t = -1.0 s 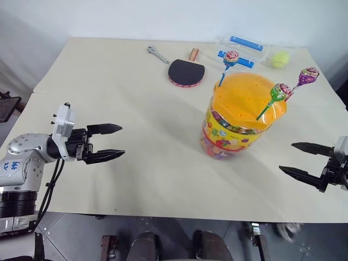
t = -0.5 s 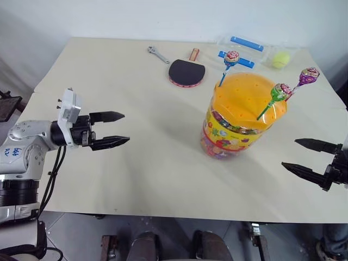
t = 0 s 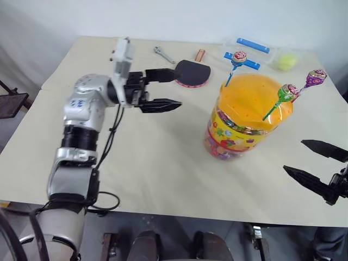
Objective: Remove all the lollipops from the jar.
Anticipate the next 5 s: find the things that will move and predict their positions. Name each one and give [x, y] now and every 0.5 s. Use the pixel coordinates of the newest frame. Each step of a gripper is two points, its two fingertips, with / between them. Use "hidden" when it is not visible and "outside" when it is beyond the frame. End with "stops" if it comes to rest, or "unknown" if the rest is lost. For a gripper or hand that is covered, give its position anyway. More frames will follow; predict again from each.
blue lollipop: [236, 65] [236, 65] [239, 56] [187, 39] [110, 108] [96, 130] [94, 126] [94, 126] [93, 127] [92, 128] [90, 129]
purple lollipop: [310, 83] [310, 83] [310, 83] [305, 81] [304, 81] [304, 81] [303, 79] [302, 78] [317, 90] [332, 102] [323, 147]
green lollipop: [282, 99] [282, 99] [279, 97] [274, 96] [273, 96] [272, 95] [272, 94] [270, 93] [280, 94] [289, 95] [289, 95]
left gripper: [181, 74]/[182, 103] [222, 61]/[226, 83] [240, 55]/[242, 62] [189, 43]/[190, 46] [113, 108]/[114, 110] [102, 125]/[102, 127] [133, 85]/[143, 101] [158, 84]/[156, 115] [157, 84]/[154, 115] [155, 85]/[152, 115] [155, 86]/[152, 117]
right gripper: [301, 141]/[283, 166] [313, 134]/[289, 160] [325, 132]/[299, 160] [325, 126]/[300, 156] [308, 116]/[289, 145] [302, 115]/[284, 144] [304, 111]/[282, 132] [304, 85]/[281, 97] [314, 98]/[300, 106] [324, 111]/[319, 115] [316, 153]/[315, 154]

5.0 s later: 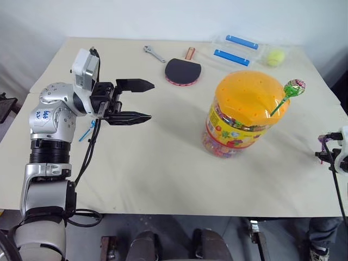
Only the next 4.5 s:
green lollipop: [289, 95] [289, 95] [284, 92] [276, 91] [273, 97] [272, 101] [279, 90] [338, 53] [323, 109] [293, 123]
left gripper: [155, 86]/[152, 117] [156, 91]/[152, 122] [157, 92]/[153, 123] [159, 91]/[154, 122] [159, 91]/[155, 122] [160, 90]/[156, 121] [158, 90]/[154, 121] [150, 94]/[146, 125] [152, 104]/[147, 135] [150, 102]/[148, 129]
right gripper: [316, 153]/[315, 154] [313, 146]/[309, 150] [306, 105]/[284, 121] [278, 98]/[261, 118] [271, 104]/[259, 119] [256, 109]/[250, 120] [252, 94]/[249, 98] [321, 44]/[319, 47] [311, 111]/[310, 114] [291, 119]/[290, 122]

